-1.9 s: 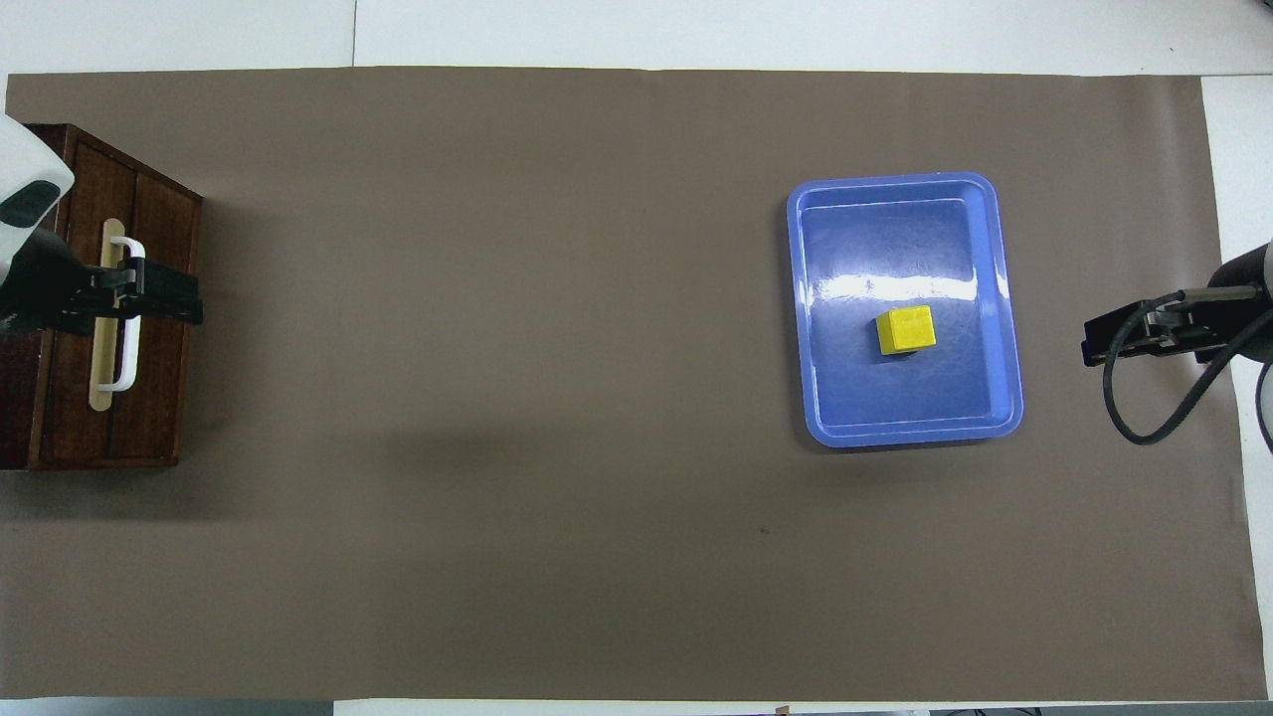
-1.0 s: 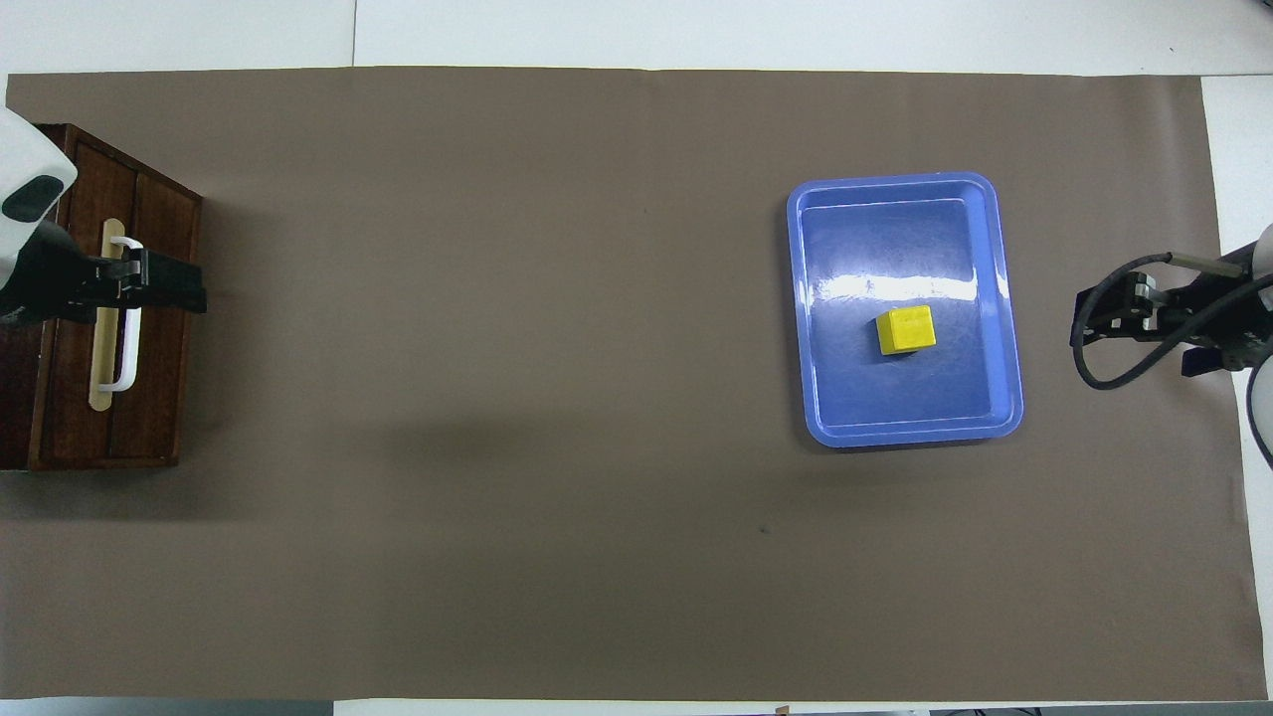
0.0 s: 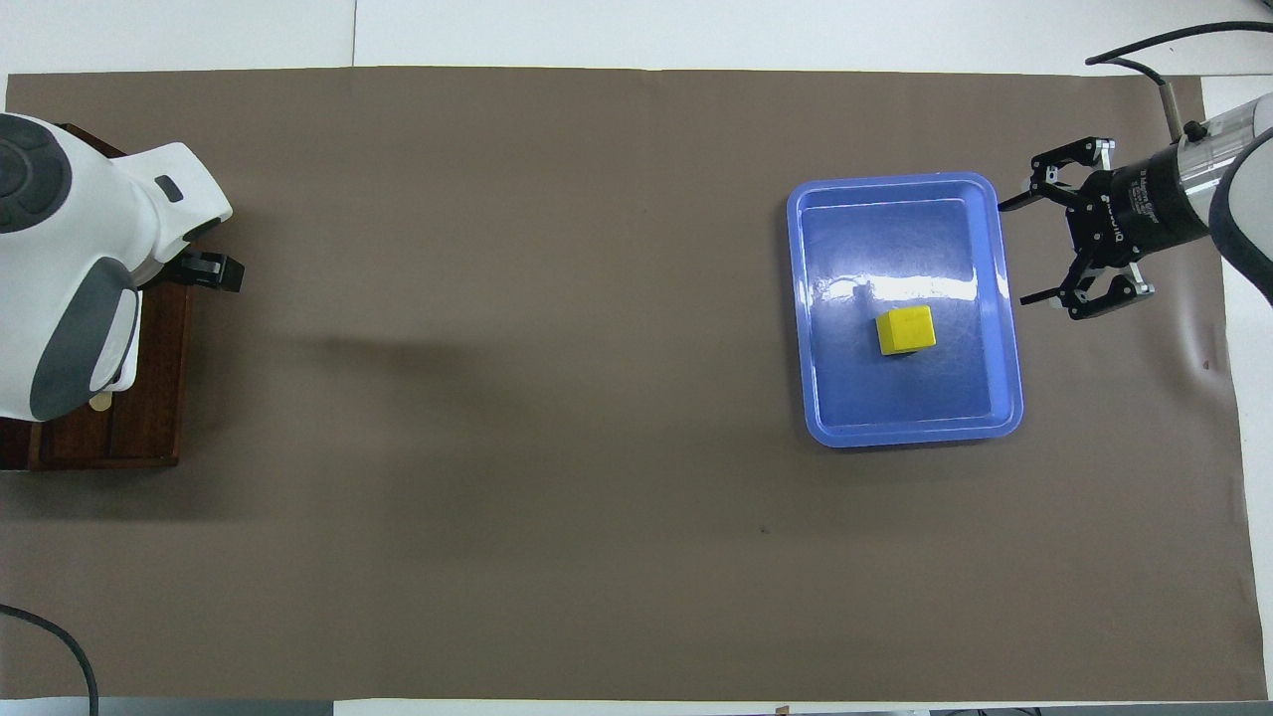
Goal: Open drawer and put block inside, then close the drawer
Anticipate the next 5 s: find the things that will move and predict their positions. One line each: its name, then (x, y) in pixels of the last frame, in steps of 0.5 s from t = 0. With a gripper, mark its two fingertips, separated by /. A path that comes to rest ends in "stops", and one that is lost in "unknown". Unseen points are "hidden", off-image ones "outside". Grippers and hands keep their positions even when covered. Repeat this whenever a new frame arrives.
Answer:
yellow block: (905, 330) (905, 330) (905, 330) (905, 330) (905, 330) (905, 331) (903, 333) (896, 292) (849, 268) (720, 279) (632, 297)
wooden drawer with white handle: (24, 306) (24, 306) (29, 306) (59, 305) (104, 304) (151, 304) stops
robot's left gripper: (211, 277)/(112, 258) (200, 277)/(106, 253) (211, 290)/(122, 266) (221, 284)/(132, 265) (317, 266)/(233, 267) (355, 259)/(273, 266) (317, 234)/(226, 248) (325, 208)/(246, 261) (343, 192)/(299, 275) (417, 192)/(408, 285) (498, 222)/(502, 309)
robot's right gripper: (1027, 296)/(1005, 211) (979, 316)/(970, 240) (942, 328)/(934, 257) (929, 356)/(920, 287) (925, 364)/(917, 295) (921, 365)/(913, 303) (915, 356)/(909, 315) (920, 313)/(914, 270) (832, 287)/(823, 241) (703, 301)/(696, 255) (650, 318)/(645, 272)

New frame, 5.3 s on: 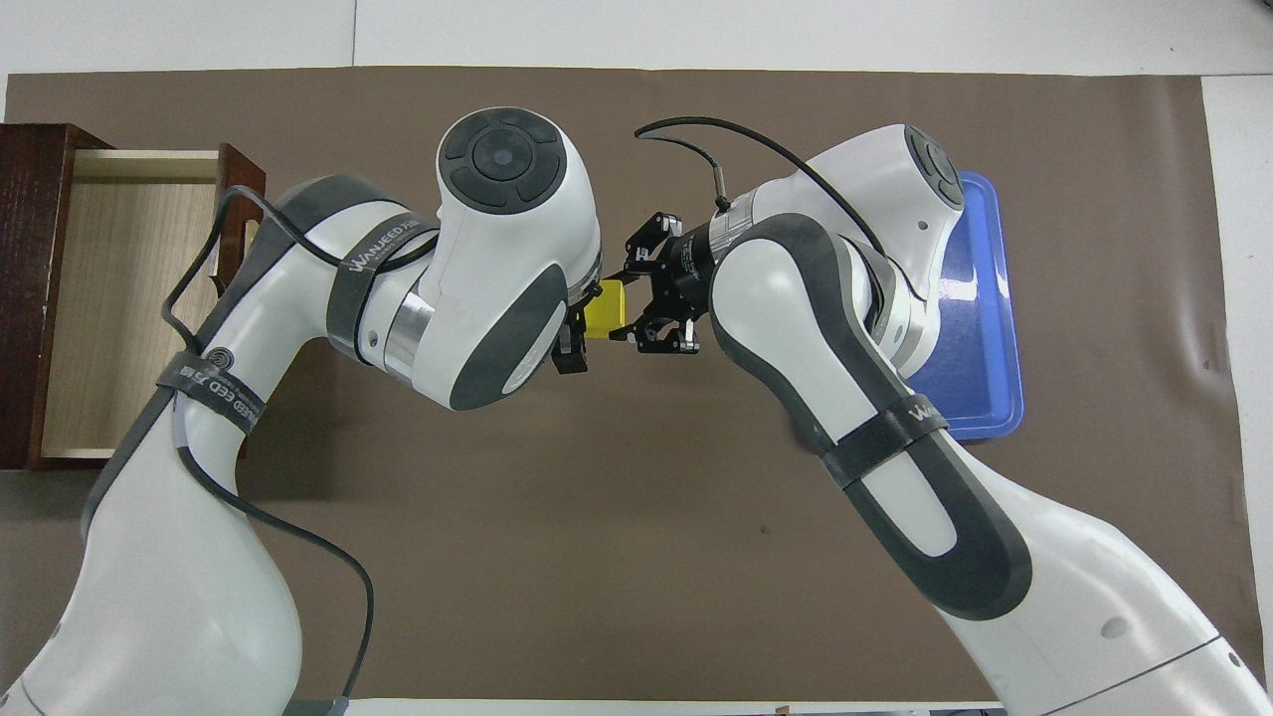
yellow block: (603, 306) (605, 306) (606, 304) (607, 302) (608, 300) (585, 290) (406, 260) (199, 230) (164, 262) (175, 298) (175, 300)
robot's left gripper: (564, 266)/(572, 345) (573, 255)/(584, 334) (587, 282)/(593, 329) (587, 281)/(593, 329) (586, 281)/(591, 327) (569, 271)/(575, 317) (380, 229)/(379, 280) (178, 204)/(169, 255) (157, 236)/(150, 284) (162, 271)/(155, 323) (208, 201)/(200, 290)
robot's right gripper: (615, 332)/(610, 286) (617, 330)/(612, 284) (619, 327)/(614, 281) (619, 327)/(614, 281) (628, 332)/(621, 264) (684, 305)/(680, 228) (868, 316)/(831, 234) (1086, 332)/(995, 283) (1185, 318)/(1078, 319) (1181, 306)/(1076, 312) (1176, 306)/(1071, 312)

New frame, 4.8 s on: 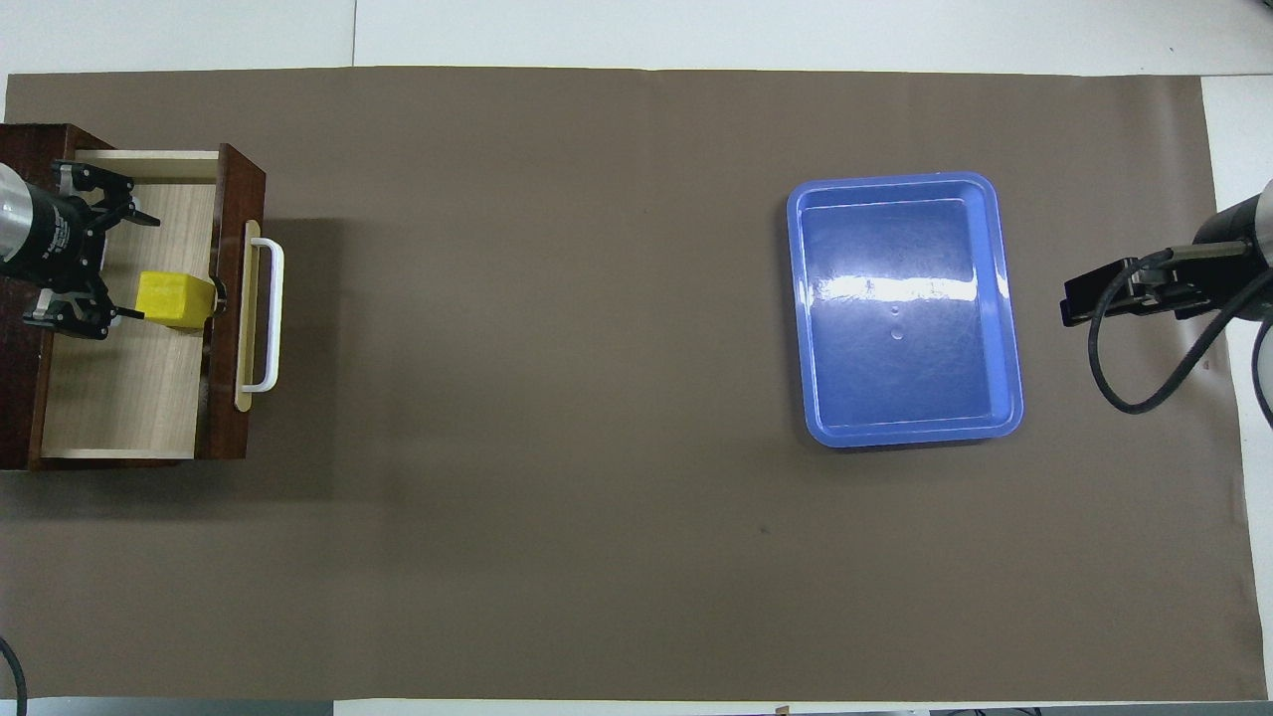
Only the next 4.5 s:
yellow block: (175, 300) (174, 300) (129, 300) hidden hidden hidden hidden hidden hidden hidden
wooden drawer with white handle: (151, 304) (151, 304) (120, 304) (50, 306) (24, 306) stops
robot's left gripper: (147, 223)/(133, 309) (276, 237)/(269, 318) (217, 249)/(213, 329) (109, 250)/(106, 331) (108, 250)/(85, 332) (180, 292)/(97, 359) (209, 320)/(107, 352) (205, 333)/(98, 348) (224, 338)/(118, 345) (216, 338)/(110, 340)

